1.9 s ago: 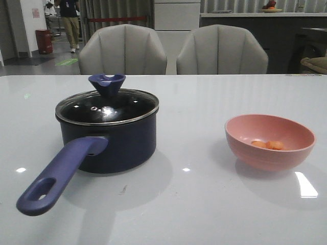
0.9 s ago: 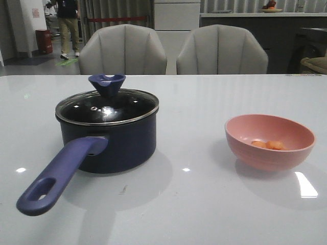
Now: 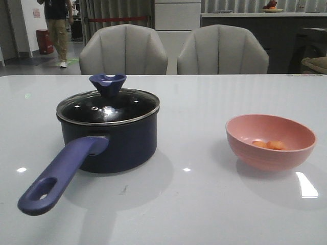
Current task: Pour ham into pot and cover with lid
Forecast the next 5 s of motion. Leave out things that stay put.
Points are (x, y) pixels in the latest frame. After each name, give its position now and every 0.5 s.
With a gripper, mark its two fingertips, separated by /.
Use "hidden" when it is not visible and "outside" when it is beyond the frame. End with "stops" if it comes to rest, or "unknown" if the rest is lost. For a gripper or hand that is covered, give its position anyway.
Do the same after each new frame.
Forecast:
glass lid with blue knob: (107, 104) (107, 104) (107, 104) (107, 104) (107, 104) (107, 104) (107, 104) (107, 104) (107, 104) (94, 96) (62, 76)
left gripper: outside outside outside outside (18, 34)/(68, 32) (52, 49)/(101, 52) (80, 65)/(129, 71) (83, 79)/(132, 83) (86, 87)/(132, 91) (74, 81)/(115, 84) (42, 61)/(79, 64)

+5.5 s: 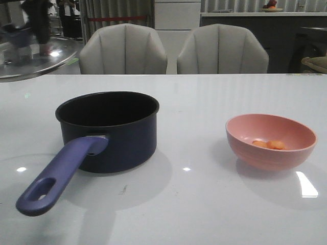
glass lid with blue knob: (30, 56) (19, 87) (8, 118) (0, 143) stops
left gripper: (9, 40)/(44, 43) (6, 72)/(30, 75) (3, 105)/(16, 108) (0, 129)/(6, 133) (0, 121)/(10, 124) (0, 89)/(7, 93) outside outside outside outside outside

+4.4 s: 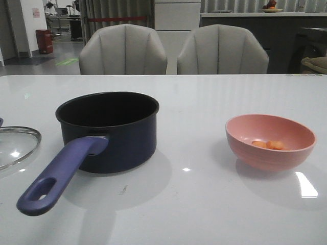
pink bowl: (270, 142) (270, 142) (270, 142) (270, 142) (270, 142) (262, 125) (254, 107) (203, 86) (151, 65) (112, 54) (100, 62)
orange ham slices: (268, 146) (268, 146) (268, 146) (268, 146) (268, 146) (260, 129) (251, 111) (204, 98) (155, 85) (124, 76) hidden
right gripper: outside outside outside outside (298, 126)/(326, 126) (289, 117)/(310, 117) (279, 108)/(292, 108) (222, 92)/(234, 94) (164, 75)/(176, 80) (122, 70)/(133, 76) (112, 84)/(122, 89)

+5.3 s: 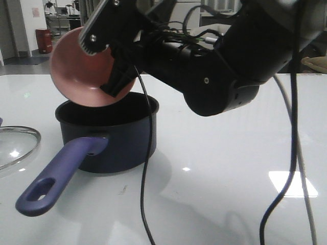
pink bowl: (93, 67) (116, 20) (176, 46) (261, 99) (268, 133) (267, 142) stops
right gripper: (106, 92)/(115, 95) (118, 15)/(128, 23) (200, 44)/(212, 47) (280, 100)/(293, 102) (286, 132)/(302, 132) (289, 118)/(312, 118) (304, 57)/(326, 59) outside outside outside outside

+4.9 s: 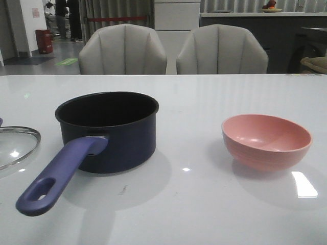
glass lid with blue knob: (1, 145) (1, 145) (1, 145) (1, 145) (1, 145) (0, 145) (0, 145) (34, 114) (73, 77) (93, 70) (98, 84)
left gripper: outside outside outside outside (0, 123)/(9, 126) (0, 128)/(7, 132) (0, 135)/(5, 138) (25, 104)/(43, 108) (55, 67)/(88, 71) (71, 60)/(110, 63) (78, 74)/(116, 76)

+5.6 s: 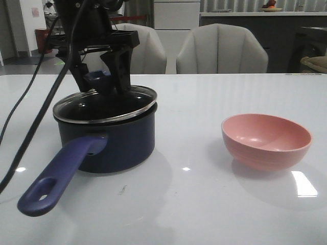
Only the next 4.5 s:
left gripper: (86, 91)/(123, 93) (88, 88)/(129, 89) (89, 85)/(134, 86) outside outside outside outside outside outside outside

